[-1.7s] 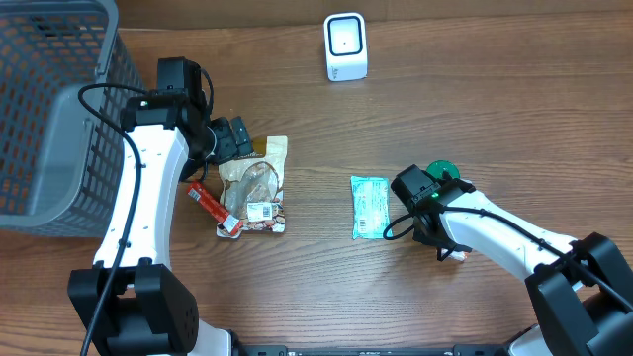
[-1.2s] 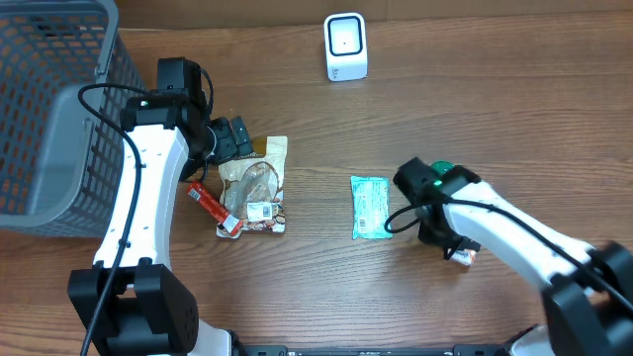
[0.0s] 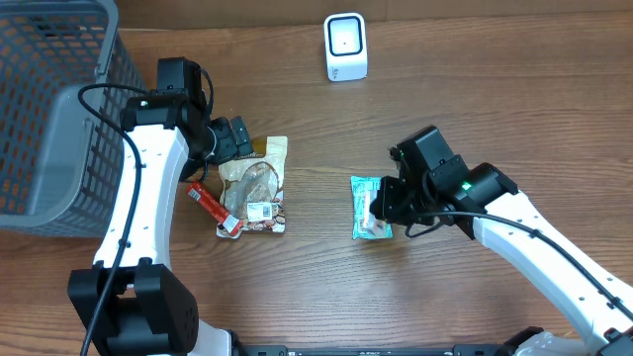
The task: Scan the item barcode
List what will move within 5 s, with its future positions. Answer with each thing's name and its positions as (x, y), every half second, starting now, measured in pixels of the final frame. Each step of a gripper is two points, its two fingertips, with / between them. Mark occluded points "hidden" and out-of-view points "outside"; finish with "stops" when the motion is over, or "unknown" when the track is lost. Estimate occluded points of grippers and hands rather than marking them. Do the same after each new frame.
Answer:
small orange tissue pack: (371, 209) (360, 158) (351, 111) (345, 80) (339, 50) (335, 26) (341, 28) (343, 26) (343, 27) (348, 31) (352, 35)
robot's right gripper: (376, 210)/(376, 210) (368, 191)/(368, 191) (354, 90)/(355, 90) (333, 29)/(333, 29) (332, 36)/(332, 36) (337, 26)/(337, 26) (344, 30)/(344, 30) (346, 29)/(346, 29) (344, 29)/(344, 29) (345, 32)/(345, 32) (356, 27)/(356, 27)

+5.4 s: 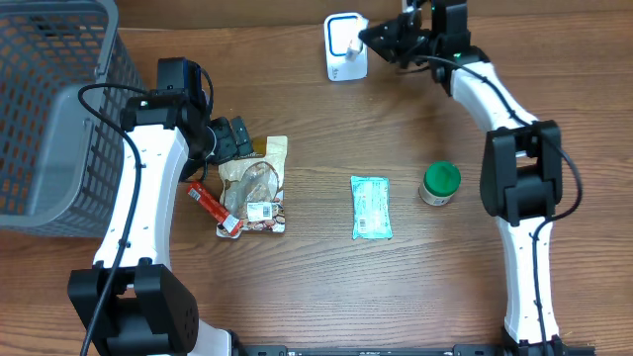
small orange tissue pack: (356, 39) (440, 98) (513, 160) (535, 178) stops
robot's left gripper: (203, 165)/(248, 147) (203, 165)/(248, 147) (203, 165)/(248, 147) (203, 165)/(248, 147) (203, 165)/(248, 147) (203, 165)/(248, 147) (203, 165)/(248, 147) (231, 159)/(251, 149) (306, 168)/(306, 168) (327, 182)/(328, 182) (333, 196)/(349, 194)
robot's right gripper: (361, 39)/(361, 39) (440, 69)/(440, 70) (508, 165)/(508, 165) (528, 167)/(551, 169) (484, 143)/(508, 146) (396, 166)/(420, 162) (380, 177)/(390, 175) (391, 210)/(398, 209) (378, 225)/(383, 225) (389, 207)/(394, 208) (391, 202)/(399, 202)

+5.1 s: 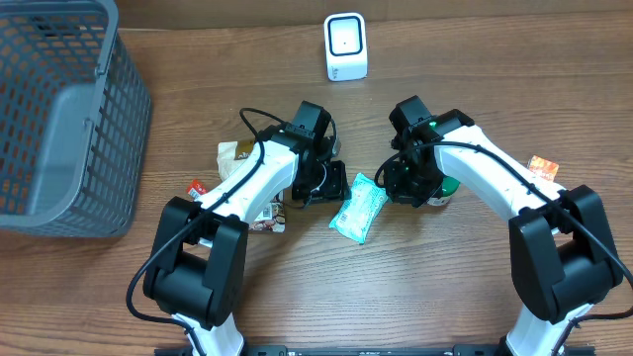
teal wipes packet: (359, 209) (359, 209) (359, 209) (356, 207) (348, 205) (341, 200) (336, 198) (334, 198) (333, 203) stops
robot's left gripper: (334, 198)/(348, 197) (334, 209)/(348, 208) (334, 209)/(347, 208) (334, 206)/(348, 206) (331, 206)/(344, 205) (320, 202)/(332, 201) (325, 197)/(326, 197) (326, 197)/(326, 197) (323, 200)/(327, 200) (301, 214)/(321, 216) (316, 210)/(324, 210)
robot's right gripper: (391, 202)/(399, 202) (390, 200)/(398, 200) (388, 200)/(396, 200) (366, 208)/(372, 209) (363, 218)/(370, 219) (367, 201)/(384, 204) (356, 182)/(375, 186) (347, 184)/(366, 189) (338, 191)/(358, 194) stops

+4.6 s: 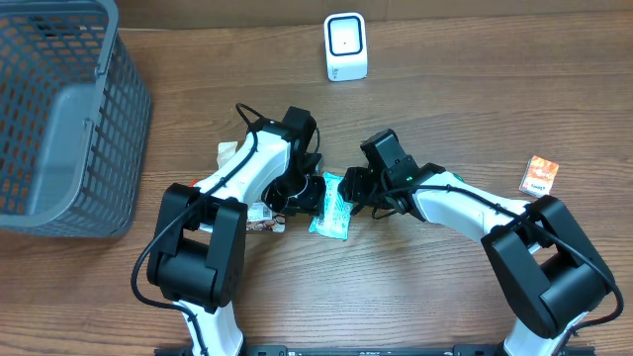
teal wipes packet: (333, 206) (333, 206) (333, 204) (333, 204) (328, 208) (329, 210) (338, 163) (334, 59) (337, 7) (343, 6) (334, 15)
robot's left gripper: (300, 214)/(322, 216) (322, 210)/(324, 210) (325, 207)/(325, 207) (326, 207)/(326, 207) (305, 186)/(306, 186) (275, 150)/(281, 150) (183, 142)/(225, 121) stops
robot's right gripper: (339, 190)/(359, 194) (335, 188)/(361, 193) (334, 190)/(354, 195) (341, 196)/(344, 197) (332, 201)/(334, 200) (333, 199)/(335, 198) (345, 159)/(346, 158) (353, 51)/(355, 49) outside (344, 7)/(346, 6) (340, 19)/(342, 18)

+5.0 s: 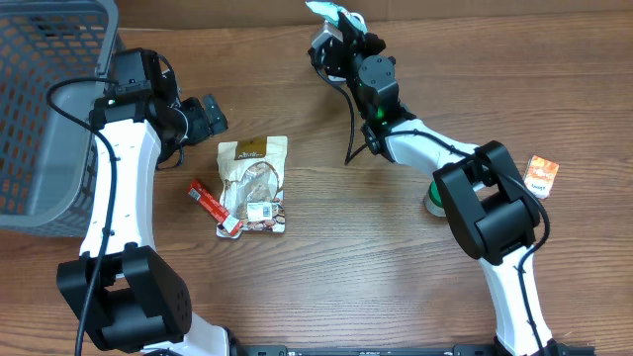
teal wipes packet: (334, 15) (336, 17) (338, 18) (341, 15) (341, 15) (337, 9) hidden (478, 107) (495, 153) (503, 178) (505, 182)
robot's right gripper: (340, 19)/(342, 18) (342, 2)/(343, 1) (338, 17)/(339, 16) (341, 19)/(343, 18) (334, 31)/(336, 30) (330, 34)/(332, 33) outside (475, 75)/(477, 74) (500, 144)/(502, 144) (500, 158)/(518, 157) (488, 153)/(509, 156)

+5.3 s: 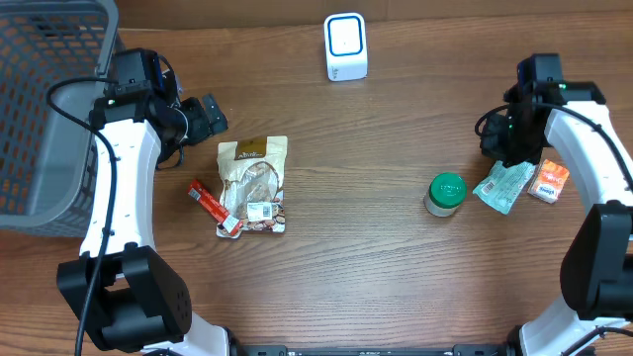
jar with green lid: (445, 195) (445, 195) (445, 195) (445, 195) (445, 195) (445, 195) (445, 195) (431, 188) (405, 184) stops
robot's right gripper: (483, 156)/(487, 157) (474, 182)/(477, 183) (485, 190)/(490, 191) (466, 162)/(499, 168) (440, 176)/(475, 171) (431, 190)/(468, 181) (432, 192)/(462, 186) (421, 176)/(454, 186) (393, 167)/(424, 186) (386, 162)/(427, 157) (389, 180)/(429, 158)

